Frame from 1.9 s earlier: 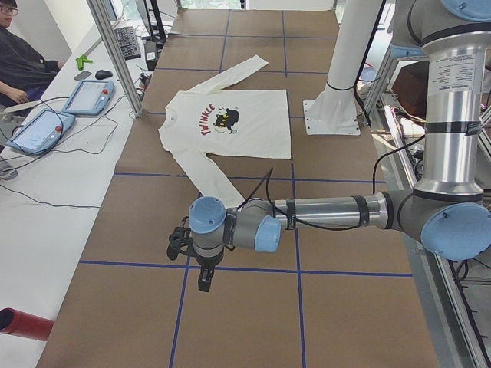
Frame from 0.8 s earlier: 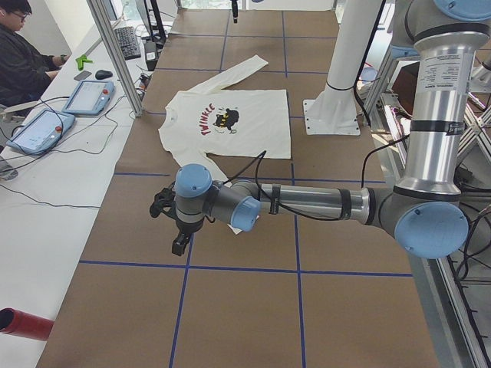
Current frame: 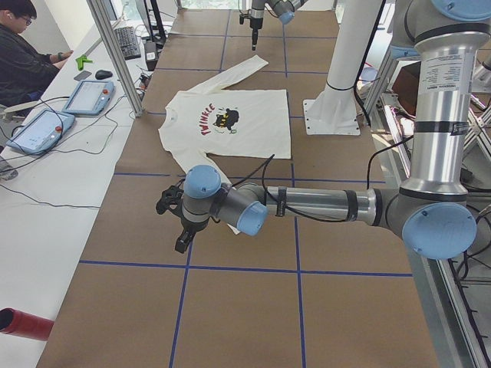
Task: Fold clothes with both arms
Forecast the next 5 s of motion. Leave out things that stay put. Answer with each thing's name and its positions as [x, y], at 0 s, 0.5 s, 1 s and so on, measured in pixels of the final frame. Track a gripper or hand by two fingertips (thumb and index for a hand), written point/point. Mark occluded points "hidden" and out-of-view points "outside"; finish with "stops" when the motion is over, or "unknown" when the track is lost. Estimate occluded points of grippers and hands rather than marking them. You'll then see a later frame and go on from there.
human hand on the left: outside outside outside outside outside outside outside [54, 75]/[56, 80] [51, 80]/[54, 85] [47, 86]/[49, 90] [40, 92]/[41, 97]
human hand on the right: [68, 55]/[73, 51] [68, 54]/[73, 51] [69, 52]/[75, 48] [71, 50]/[77, 46] [73, 47]/[79, 43] [75, 46]/[80, 42] [76, 44]/[80, 42] [77, 44]/[81, 41] outside outside outside
robot's left gripper: [184, 248]/[198, 226] [184, 246]/[198, 224] [184, 245]/[199, 223] [184, 243]/[199, 220] [184, 241]/[199, 219] [184, 238]/[199, 216] [184, 234]/[198, 212] stops
robot's right gripper: [254, 50]/[254, 45] [257, 59]/[258, 53] [259, 61]/[260, 54] [260, 62]/[260, 55] [261, 63]/[261, 59] [261, 61]/[261, 61] [254, 64]/[254, 64] [229, 69]/[229, 68] [202, 69]/[202, 69] [183, 81]/[183, 81] [189, 108]/[189, 108]

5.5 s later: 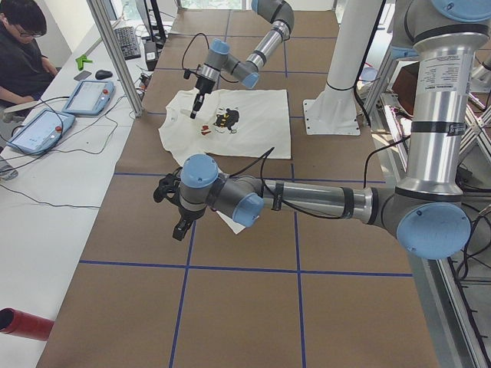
human hand on the left: [32, 98]/[34, 103] [30, 98]/[32, 103] [57, 84]/[62, 88] [83, 70]/[90, 73] [96, 66]/[102, 65] [108, 62]/[114, 58] stops
human hand on the right: [56, 72]/[58, 76] [56, 72]/[60, 75] [61, 71]/[66, 73] [65, 71]/[71, 71] outside outside outside outside outside outside outside
robot's left gripper: [182, 235]/[196, 213] [182, 236]/[196, 213] [185, 234]/[196, 211] [198, 226]/[203, 202] [228, 218]/[225, 196] [249, 223]/[242, 204] [249, 232]/[242, 213] [245, 235]/[238, 216] stops
robot's right gripper: [192, 118]/[192, 118] [195, 127]/[195, 124] [198, 127]/[200, 122] [202, 105]/[206, 98] [213, 76]/[214, 68] [228, 62]/[228, 54] stops

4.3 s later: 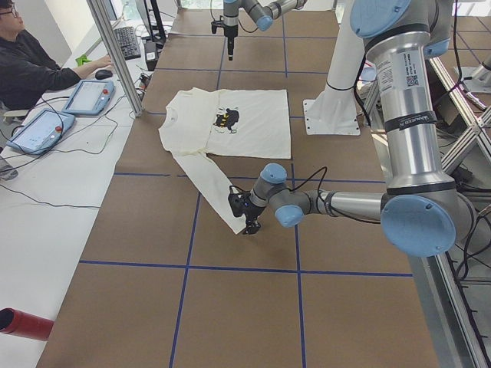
cream long-sleeve shirt with cat print: [222, 133] [222, 133] [222, 133] [222, 133] [222, 133] [222, 133] [222, 130] [222, 128] [222, 126] [222, 123] [223, 122]
human hand on the left: [110, 62]/[114, 59] [109, 64]/[114, 61] [109, 65]/[114, 63] [108, 67]/[114, 67] [109, 69]/[114, 71] [109, 67]/[114, 67] [104, 66]/[109, 65] [100, 65]/[104, 63] [94, 64]/[98, 61] [87, 62]/[90, 60] [83, 59]/[86, 57]
robot's left gripper: [244, 233]/[238, 217] [244, 233]/[239, 217] [244, 232]/[239, 219] [244, 231]/[240, 219] [242, 225]/[241, 223] [241, 214]/[241, 214] [229, 183]/[229, 183] [186, 151]/[186, 150] [171, 107]/[171, 107] [187, 83]/[187, 83] [191, 78]/[191, 77]
robot's right gripper: [231, 61]/[232, 53] [231, 61]/[232, 53] [231, 61]/[232, 53] [231, 61]/[232, 53] [231, 61]/[232, 53] [231, 61]/[232, 53] [237, 57]/[238, 49] [243, 51]/[245, 44] stops

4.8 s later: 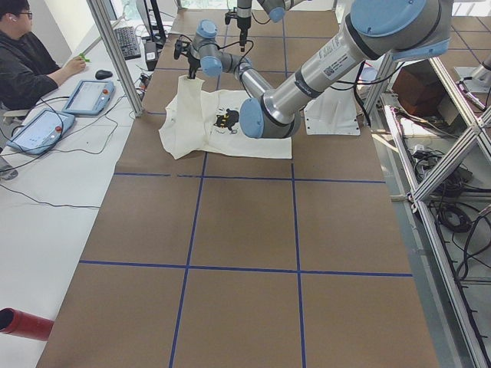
human hand on the left: [82, 61]/[85, 59] [83, 55]/[87, 53] [84, 50]/[88, 47] [84, 54]/[88, 53] [83, 58]/[87, 58] [80, 61]/[85, 61] [77, 62]/[82, 63] [74, 63]/[78, 65] stops
robot's left gripper: [190, 79]/[190, 78] [196, 78]/[196, 78] [203, 81]/[203, 78] [201, 88]/[204, 75] [209, 107]/[212, 93] [227, 124]/[231, 109] [235, 125]/[238, 109] [236, 121]/[240, 105] stops
robot's right gripper: [243, 52]/[245, 45] [243, 53]/[245, 45] [243, 54]/[245, 46] [241, 55]/[243, 48] [245, 65]/[248, 58] [261, 81]/[263, 73] [277, 92]/[278, 84] [278, 93]/[280, 85] [280, 94]/[281, 87] [282, 94]/[283, 89] [284, 93]/[284, 91]

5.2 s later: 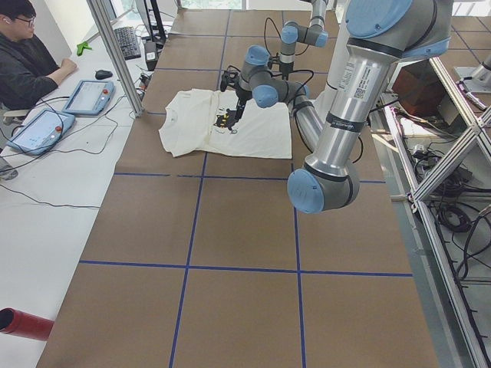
cream long-sleeve shirt with cat print: [225, 123] [225, 123] [225, 123] [225, 123] [225, 123] [225, 123] [225, 123] [226, 122] [226, 121] [242, 118] [250, 117]
human hand on the left: [73, 64]/[77, 67] [73, 62]/[77, 63] [74, 64]/[79, 66] [76, 66]/[81, 69] [77, 64]/[82, 67] [77, 61]/[82, 61] [84, 61]/[90, 59] [94, 61]/[99, 58] [103, 61]/[109, 57] [86, 60]/[92, 56] [74, 60]/[80, 58]
robot's left gripper: [236, 119]/[240, 103] [244, 131]/[246, 115] [270, 146]/[266, 131] [285, 157]/[280, 143] [288, 160]/[283, 148] [288, 161]/[284, 152] [288, 159]/[286, 154] [289, 156]/[289, 155] [290, 150]/[290, 149] [302, 132]/[302, 132] [322, 118]/[322, 118]
robot's right gripper: [284, 92]/[284, 92] [283, 90]/[283, 90] [281, 89]/[281, 88] [280, 88]/[280, 88] [280, 88]/[280, 88] [279, 88]/[279, 88] [279, 88]/[279, 88] [278, 87]/[278, 87] [280, 84]/[280, 84] [291, 72]/[291, 72] [302, 66]/[302, 66]

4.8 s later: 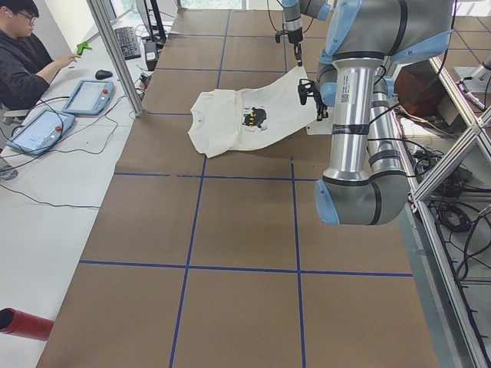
cream long-sleeve shirt with cat print: [252, 116] [248, 118] [244, 120] [236, 122] [232, 122] [230, 123] stops
human hand on the left: [75, 59]/[81, 56] [73, 62]/[78, 62] [71, 65]/[75, 67] [73, 67]/[77, 69] [76, 68]/[80, 71] [80, 69]/[85, 72] [89, 67]/[94, 69] [97, 65]/[102, 66] stops
robot's left gripper: [318, 121]/[318, 120] [319, 118]/[319, 117] [293, 116]/[293, 115] [257, 123]/[256, 122] [231, 128]/[231, 127] [212, 147]/[212, 146] [207, 156]/[207, 156] [206, 152]/[206, 151] [204, 151]/[204, 142] [206, 140]/[206, 124] [210, 128]/[210, 112]
robot's right gripper: [300, 67]/[300, 67] [292, 67]/[292, 67] [262, 67]/[262, 67] [241, 69]/[242, 69] [226, 71]/[226, 71] [214, 83]/[214, 83] [212, 85]/[212, 84] [211, 85]/[212, 85] [211, 86]/[214, 83] [227, 88]/[231, 82] [242, 93]/[245, 87]

